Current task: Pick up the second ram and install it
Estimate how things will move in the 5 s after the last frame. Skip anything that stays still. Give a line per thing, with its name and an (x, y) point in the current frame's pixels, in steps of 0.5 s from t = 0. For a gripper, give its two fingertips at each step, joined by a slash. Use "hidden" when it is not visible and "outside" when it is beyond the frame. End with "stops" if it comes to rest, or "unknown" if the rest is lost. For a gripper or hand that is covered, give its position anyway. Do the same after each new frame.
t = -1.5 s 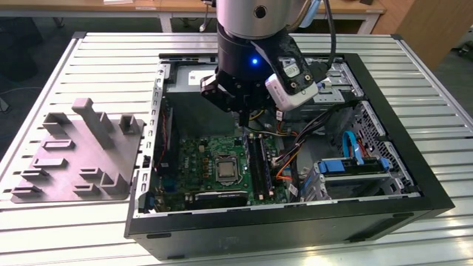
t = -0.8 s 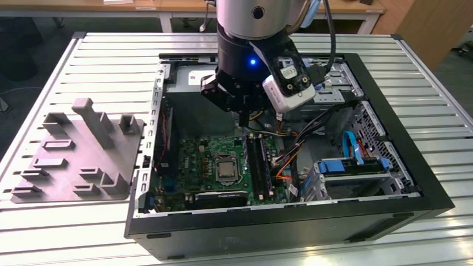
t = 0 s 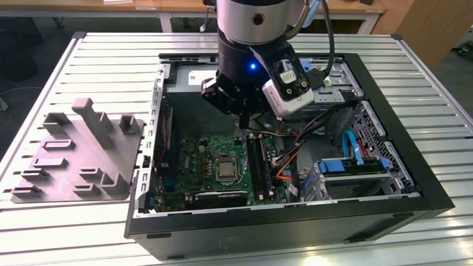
RAM stick: (245, 140) (246, 140) (247, 141) (249, 142) (252, 143) (255, 144) (256, 145) (256, 146) stops
gripper: (245, 129)/(245, 129) (246, 129)/(245, 129) (246, 130)/(245, 130) (248, 130)/(248, 130) (251, 131)/(250, 131) (255, 132)/(254, 132) (256, 133)/(255, 133) (256, 134)/(256, 134) (258, 135)/(257, 135) stops

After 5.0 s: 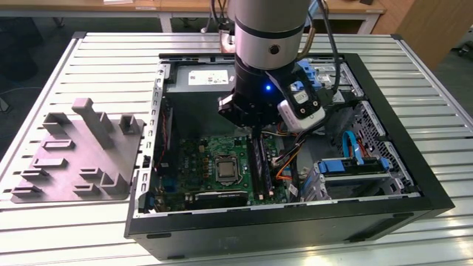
gripper: (257, 139)/(256, 139) (257, 140)/(256, 140) (257, 141)/(256, 142) (256, 143)/(256, 143) (256, 145)/(255, 145) (256, 146)/(255, 146) stops

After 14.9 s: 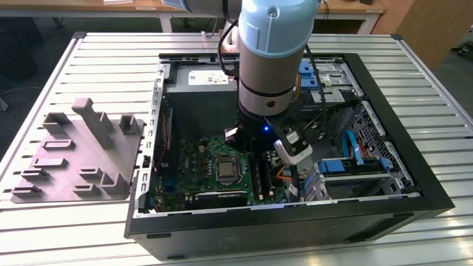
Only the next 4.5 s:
gripper: (258, 160)/(257, 160) (258, 161)/(257, 161) (258, 161)/(257, 161) (258, 161)/(257, 161) (259, 161)/(255, 161) (260, 160)/(255, 160) (261, 154)/(256, 155) (262, 149)/(257, 150) stops

